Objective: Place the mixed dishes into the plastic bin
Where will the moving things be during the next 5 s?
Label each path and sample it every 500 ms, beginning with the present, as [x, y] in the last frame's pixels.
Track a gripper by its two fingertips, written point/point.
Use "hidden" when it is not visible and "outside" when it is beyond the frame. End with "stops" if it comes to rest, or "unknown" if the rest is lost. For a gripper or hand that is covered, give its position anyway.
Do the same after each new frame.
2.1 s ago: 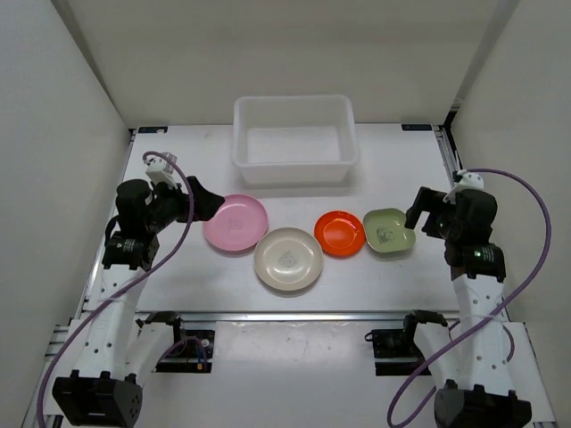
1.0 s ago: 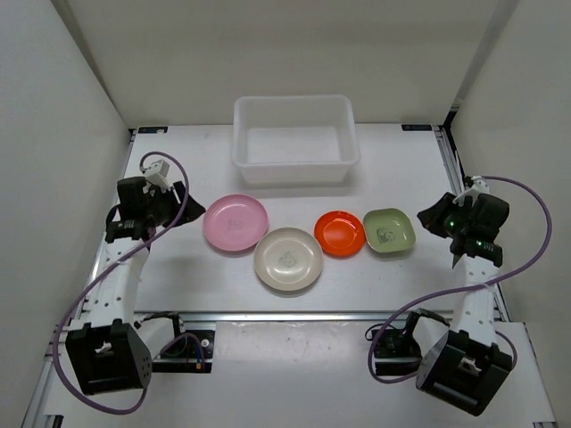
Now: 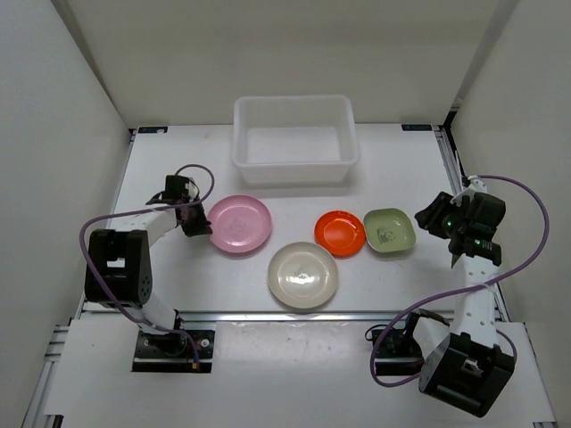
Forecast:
pink round plate: [239, 224] [209, 149] [258, 124] [276, 129] [297, 142] [304, 147] stops
green square dish: [389, 230] [389, 230] [389, 230] [389, 230] [389, 230] [388, 230] [387, 228] [386, 166] [347, 131] [304, 124] [298, 146]
robot's left gripper: [209, 230]/[209, 230] [182, 163]/[182, 163] [236, 140]/[236, 140] [246, 144]/[246, 144] [237, 140]/[249, 134] [188, 142]/[200, 136] [190, 214]/[207, 208] [185, 187]/[193, 184] [195, 154]/[199, 151] [208, 174]/[219, 170] [237, 230]/[254, 230]
robot's right gripper: [417, 214]/[427, 218] [414, 214]/[423, 217] [412, 212]/[419, 215] [412, 207]/[419, 211] [409, 211]/[421, 216] [418, 225]/[434, 234] [406, 238]/[413, 242] [416, 191]/[416, 191] [360, 141]/[360, 141] [327, 129]/[327, 129] [317, 144]/[328, 144]

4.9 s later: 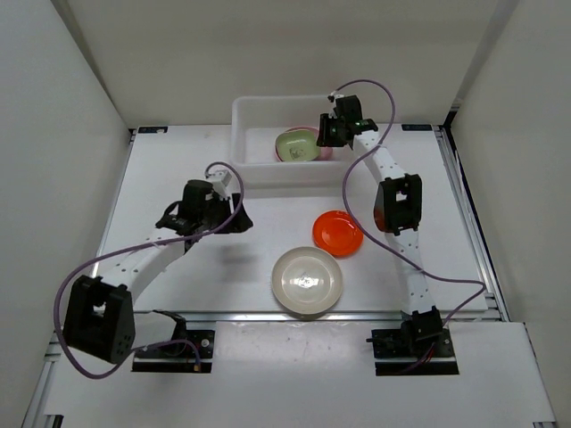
beige round plate: [307, 280] [307, 280] [302, 230] [296, 172] [290, 134] [272, 128] [270, 132] [271, 138] stops
orange round plate: [337, 233] [337, 233] [337, 233] [337, 233] [337, 233] [337, 233] [337, 233] [337, 233] [336, 233] [322, 225] [312, 119]
green square dish: [298, 146] [298, 146] [298, 146] [298, 146] hidden [298, 146] [300, 146] [311, 145] stops
robot's left gripper: [234, 223]/[251, 223] [262, 258]/[278, 264] [284, 274]/[284, 274] [264, 171]/[264, 171] [261, 141]/[261, 141] [243, 138]/[243, 138] [238, 140]/[247, 138] [227, 140]/[241, 137] [221, 189]/[236, 187] [211, 210]/[225, 206] [218, 215]/[233, 212]
robot's right gripper: [318, 144]/[326, 144] [341, 98]/[359, 98] [412, 136]/[432, 139] [393, 188]/[408, 192] [376, 193]/[388, 196] [370, 199]/[382, 201] [368, 201]/[380, 204] [355, 219]/[370, 222] [356, 232]/[370, 236] [344, 223]/[344, 223] [336, 115]/[336, 115]

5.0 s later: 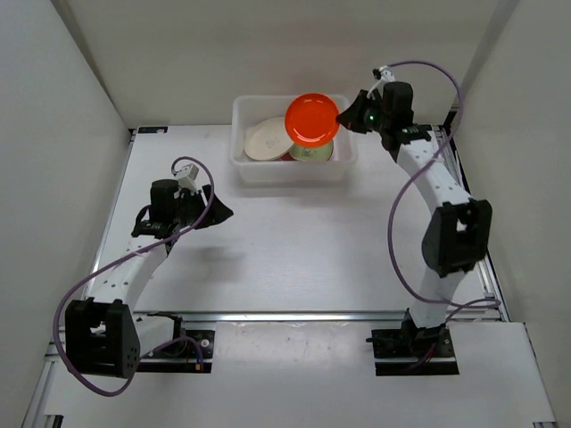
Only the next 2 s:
orange round plate: [312, 119] [312, 127] [314, 142] stops
robot's left gripper: [218, 215]/[232, 212] [221, 218]/[236, 215] [221, 218]/[237, 215] [220, 219]/[239, 218] [223, 228]/[245, 226]
robot's right gripper: [337, 119]/[337, 119] [326, 129]/[326, 129] [321, 123]/[339, 125] [351, 144]/[383, 145] [395, 184]/[424, 188]

